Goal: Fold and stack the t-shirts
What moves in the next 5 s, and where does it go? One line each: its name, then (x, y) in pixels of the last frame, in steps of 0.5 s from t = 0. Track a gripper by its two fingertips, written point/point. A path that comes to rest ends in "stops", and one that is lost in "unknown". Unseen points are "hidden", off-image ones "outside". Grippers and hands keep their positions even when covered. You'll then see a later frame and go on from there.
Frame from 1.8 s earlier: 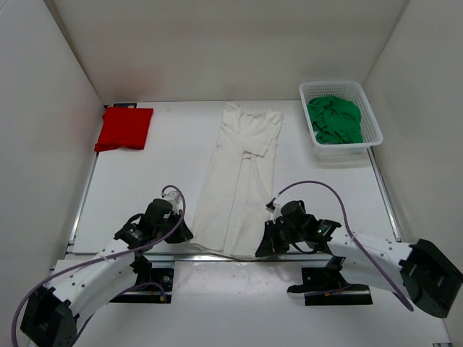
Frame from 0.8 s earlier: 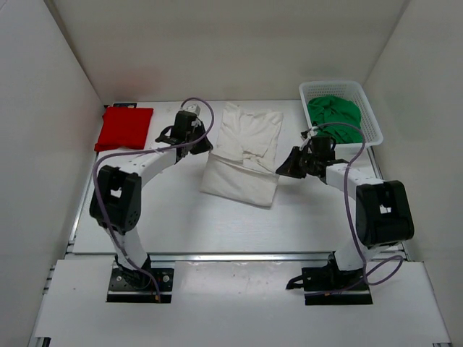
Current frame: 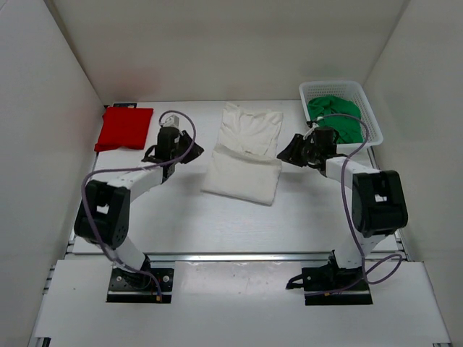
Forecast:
white t-shirt: (243, 155) (243, 155) (236, 169) (234, 172) (234, 172) (234, 171) (235, 170) (238, 162) (234, 155) (233, 154) (231, 161)
robot's left gripper: (201, 151)/(203, 150) (210, 185)/(211, 185) (201, 210)/(202, 209) (194, 216)/(200, 214) (199, 216)/(202, 215) (198, 222)/(198, 222) (195, 199)/(195, 199) (203, 144)/(203, 144) (194, 134)/(200, 130) (221, 140)/(224, 139) (214, 186)/(216, 185)
robot's right gripper: (277, 156)/(282, 158) (257, 187)/(259, 187) (257, 207)/(260, 207) (269, 214)/(277, 215) (268, 215)/(270, 215) (267, 225)/(269, 225) (270, 201)/(271, 201) (270, 144)/(271, 144) (261, 126)/(265, 128) (252, 143)/(253, 143) (254, 183)/(255, 183)

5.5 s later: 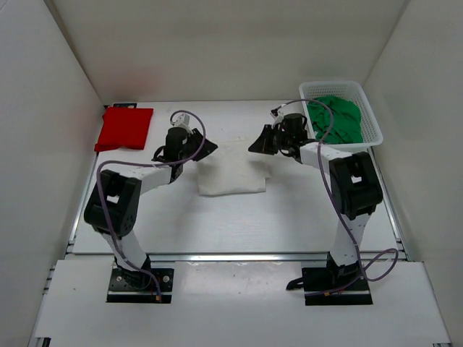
white t-shirt: (231, 168) (231, 168) (231, 168) (241, 163) (247, 156) (186, 145) (127, 134) stops
robot's left gripper: (214, 148)/(216, 147) (205, 150)/(208, 147) (185, 153)/(192, 146) (201, 167)/(208, 163) (230, 136)/(230, 136) (136, 103)/(138, 100) (125, 150)/(127, 132) (127, 138)/(137, 122) (174, 150)/(189, 139) (237, 207)/(246, 208) (232, 216)/(241, 218)
robot's right gripper: (249, 150)/(250, 150) (253, 148)/(254, 148) (252, 145)/(255, 146) (251, 147)/(258, 149) (262, 184)/(268, 185) (259, 198)/(265, 199) (245, 214)/(254, 214) (260, 197)/(261, 197) (277, 167)/(279, 167) (330, 115)/(339, 120) (319, 108)/(329, 115)

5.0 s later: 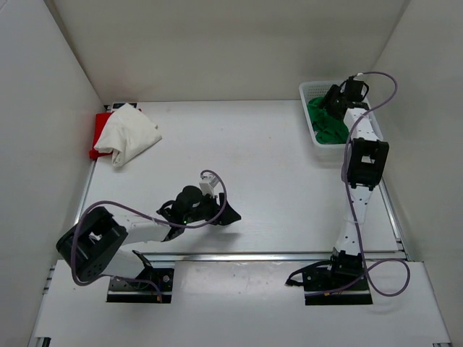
green t-shirt: (336, 120) (336, 120) (335, 119) (324, 113) (268, 159) (238, 184) (228, 190) stops
robot's left gripper: (231, 215)/(241, 217) (227, 210)/(236, 211) (228, 211)/(236, 212) (218, 188)/(225, 187) (189, 172)/(196, 170) (190, 183)/(199, 182) (202, 200)/(214, 201) (211, 204)/(227, 205) (209, 200)/(222, 199) (211, 193)/(224, 191) (218, 194)/(218, 194)
robot's right gripper: (318, 106)/(328, 113) (313, 107)/(319, 112) (317, 101)/(318, 102) (327, 21)/(329, 21) (269, 55)/(270, 55) (195, 107)/(197, 107) (249, 107)/(252, 106) (287, 177)/(300, 182) (271, 178)/(281, 182) (272, 183)/(279, 185) (272, 187)/(273, 188)

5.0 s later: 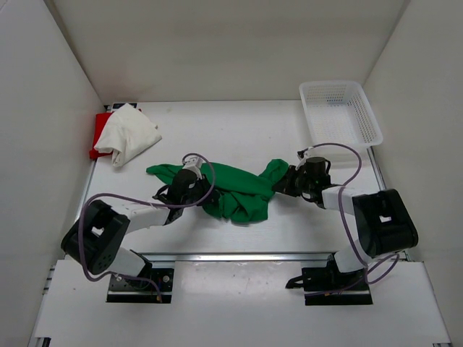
green t-shirt: (228, 190) (233, 182) (237, 173) (239, 167) (236, 167) (235, 166) (235, 166) (235, 166) (235, 166) (236, 167) (226, 161)
robot's left gripper: (218, 194)/(218, 194) (177, 162)/(177, 162) (170, 154)/(170, 154) (172, 185)/(172, 185) (160, 185)/(166, 179) (168, 192)/(171, 190) (177, 210)/(181, 205) (177, 205)/(179, 202) (177, 203)/(177, 203) (178, 194)/(178, 194) (181, 153)/(181, 153)
robot's right gripper: (272, 187)/(273, 188) (271, 153)/(273, 152) (285, 116)/(287, 116) (264, 127)/(273, 129) (259, 210)/(268, 209) (260, 213)/(268, 211) (258, 212)/(266, 211) (258, 213)/(267, 212) (250, 213)/(263, 209) (255, 206)/(257, 206) (278, 178)/(280, 178)

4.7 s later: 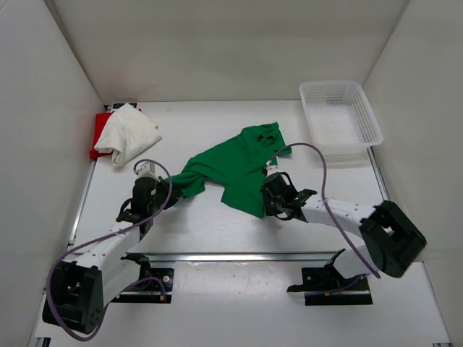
green t-shirt: (236, 168) (220, 156) (223, 157) (227, 157) (230, 158) (230, 158) (230, 158) (230, 157) (232, 154) (244, 147) (249, 160)
robot's left gripper: (181, 191)/(181, 191) (158, 116)/(158, 116) (126, 89)/(126, 89) (157, 139)/(157, 139) (164, 169)/(164, 169) (180, 183)/(180, 183) (181, 182)/(181, 182) (181, 182)/(181, 182) (181, 158)/(181, 158) (132, 94)/(132, 94) (150, 108)/(150, 108)
robot's right gripper: (264, 208)/(266, 207) (295, 131)/(297, 131) (329, 39)/(332, 39) (283, 74)/(286, 74) (265, 140)/(269, 140) (274, 221)/(287, 220) (272, 219)/(281, 219) (273, 219)/(277, 219) (278, 180)/(280, 180) (329, 48)/(333, 48) (305, 59)/(307, 59)

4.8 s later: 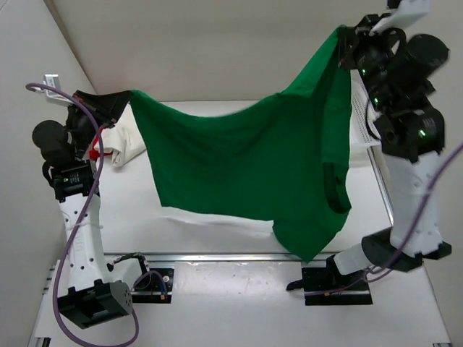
green t-shirt: (258, 154) (238, 169) (241, 77) (223, 132) (227, 164) (228, 167) (226, 145) (244, 141) (241, 165) (242, 102) (233, 113)
robot's left gripper: (130, 91)/(130, 91) (159, 106)/(159, 106) (124, 66)/(124, 66) (151, 163)/(151, 163) (151, 195)/(151, 195) (155, 191)/(155, 191) (138, 109)/(138, 109) (116, 75)/(116, 75) (154, 98)/(154, 98) (130, 60)/(130, 60) (141, 136)/(141, 136)
robot's right gripper: (335, 29)/(339, 29) (289, 74)/(291, 73) (312, 20)/(314, 19) (287, 178)/(289, 178) (287, 224)/(289, 224) (300, 196)/(302, 197) (293, 116)/(296, 116) (347, 30)/(350, 29) (297, 73)/(299, 73) (319, 15)/(321, 15) (288, 128)/(290, 128)

